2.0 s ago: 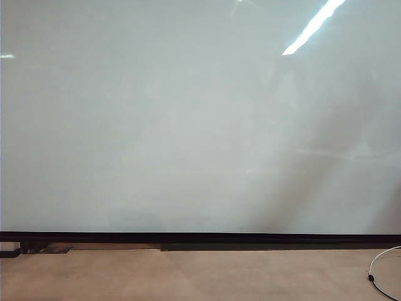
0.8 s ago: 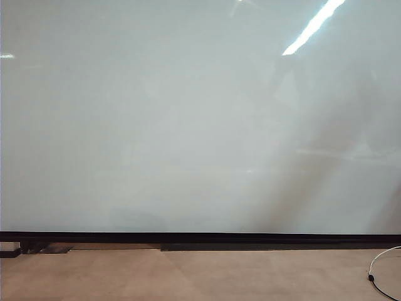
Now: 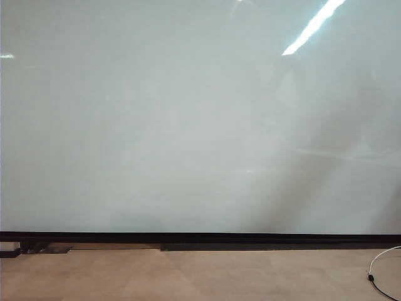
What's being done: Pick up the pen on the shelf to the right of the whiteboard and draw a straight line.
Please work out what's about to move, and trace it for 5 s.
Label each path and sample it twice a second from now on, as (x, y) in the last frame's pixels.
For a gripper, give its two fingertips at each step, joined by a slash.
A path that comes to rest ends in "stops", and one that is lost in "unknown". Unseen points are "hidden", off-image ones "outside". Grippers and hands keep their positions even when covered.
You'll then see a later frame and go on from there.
white marker pen: hidden hidden hidden hidden hidden (367, 61) (303, 92) (251, 109) (243, 117) (238, 115) (241, 113)
robot's right gripper: outside outside outside outside outside outside (297, 79)/(301, 79) (253, 104)/(257, 105) (248, 112)/(252, 112) (238, 118)/(242, 118) (241, 108)/(245, 109)

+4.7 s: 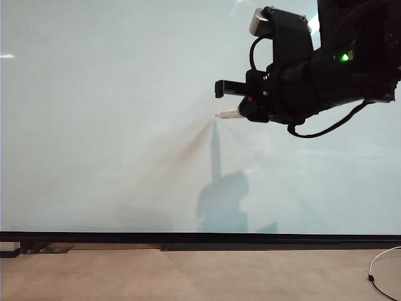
white marker pen: (239, 113) (243, 113) (248, 115) (255, 117) (274, 113) (272, 115) (271, 117) (279, 118) (291, 118) (326, 114) (347, 103)
robot's right gripper: (241, 110)/(244, 110) (244, 110)/(247, 110) (252, 115)/(256, 116) (257, 114)/(261, 114) (285, 110)/(289, 109) (274, 109)/(278, 109) (275, 113)/(279, 113) (284, 116)/(287, 116) (298, 115)/(302, 115) (336, 108)/(341, 107) (343, 110)/(347, 109)

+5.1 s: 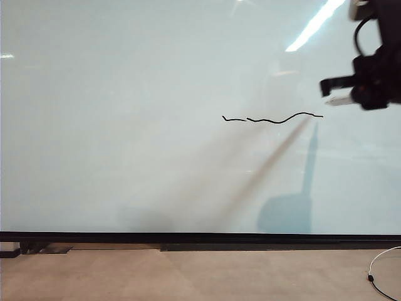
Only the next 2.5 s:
robot's right gripper: (353, 96)/(358, 96) outside outside outside outside outside

